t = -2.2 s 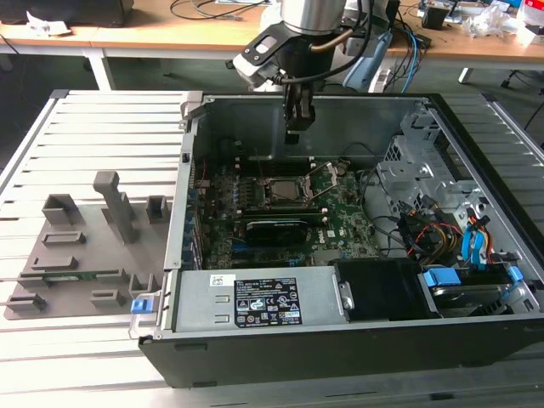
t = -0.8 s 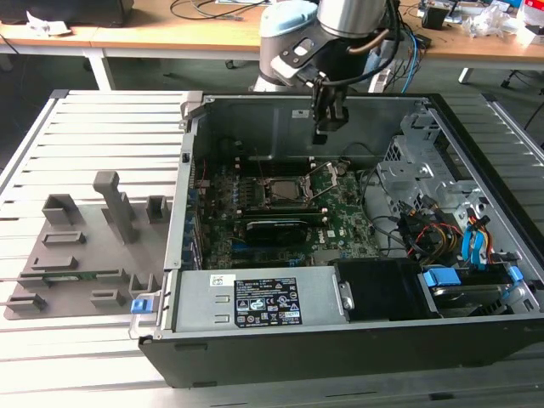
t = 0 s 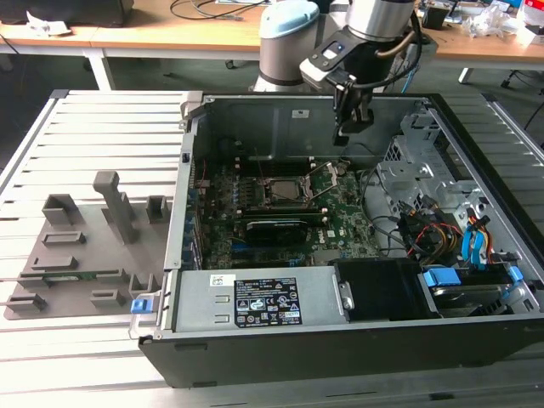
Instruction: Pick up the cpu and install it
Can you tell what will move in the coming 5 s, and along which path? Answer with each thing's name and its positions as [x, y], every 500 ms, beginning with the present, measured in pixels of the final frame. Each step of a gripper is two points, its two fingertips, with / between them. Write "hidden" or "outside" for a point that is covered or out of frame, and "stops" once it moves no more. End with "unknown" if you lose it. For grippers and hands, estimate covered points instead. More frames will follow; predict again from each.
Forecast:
metal CPU socket retention bracket: [320, 181] [320, 181] [320, 181] [320, 181] [320, 181] [320, 181] [320, 181] [318, 180] [315, 178] [312, 177] [306, 180]
gripper: [336, 149]/[336, 149] [342, 151]/[342, 151] [349, 159]/[349, 159] [351, 164]/[351, 164] [350, 167]/[350, 166] [349, 170]/[349, 170] [344, 173]/[344, 173] [336, 174]/[336, 174] [329, 174]/[329, 174] [325, 175]/[325, 174] [320, 175]/[320, 175]

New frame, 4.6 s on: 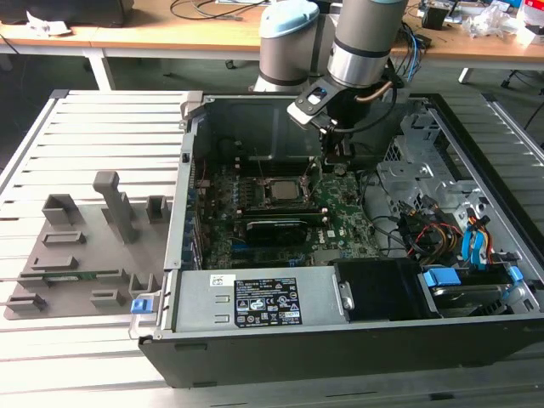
metal CPU socket retention bracket: [312, 177] [304, 181] [296, 184] [289, 188] stops
gripper: [325, 175]/[324, 174] [319, 175]/[319, 175] [314, 175]/[314, 175] [308, 175]/[308, 175] [303, 175]/[303, 175] [297, 176]/[297, 175] [289, 176]/[289, 176] [279, 177]/[279, 177] [274, 180]/[274, 180] [274, 186]/[274, 186] [274, 192]/[273, 192]

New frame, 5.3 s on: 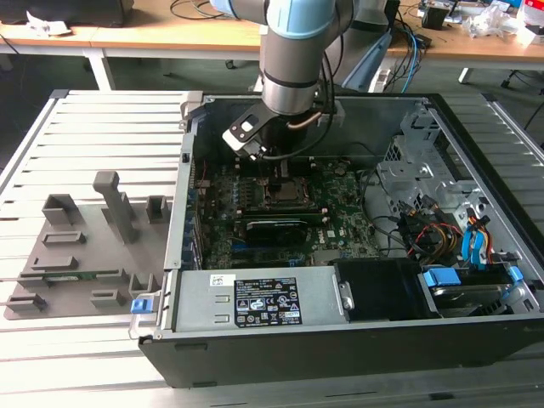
gripper: [274, 193]/[274, 193] [281, 191]/[281, 191] [282, 185]/[282, 185] [283, 175]/[283, 174] [284, 176]/[284, 176] stops

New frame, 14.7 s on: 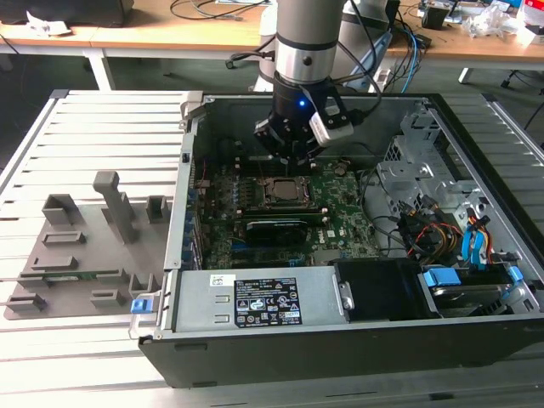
gripper: [290, 178]/[290, 178] [291, 178]/[290, 178] [291, 178]/[290, 178] [290, 177]/[290, 177] [290, 176]/[290, 176] [290, 175]/[290, 175] [290, 173]/[290, 173] [290, 171]/[290, 171] [288, 171]/[287, 171] [276, 172]/[275, 172] [269, 171]/[269, 171]

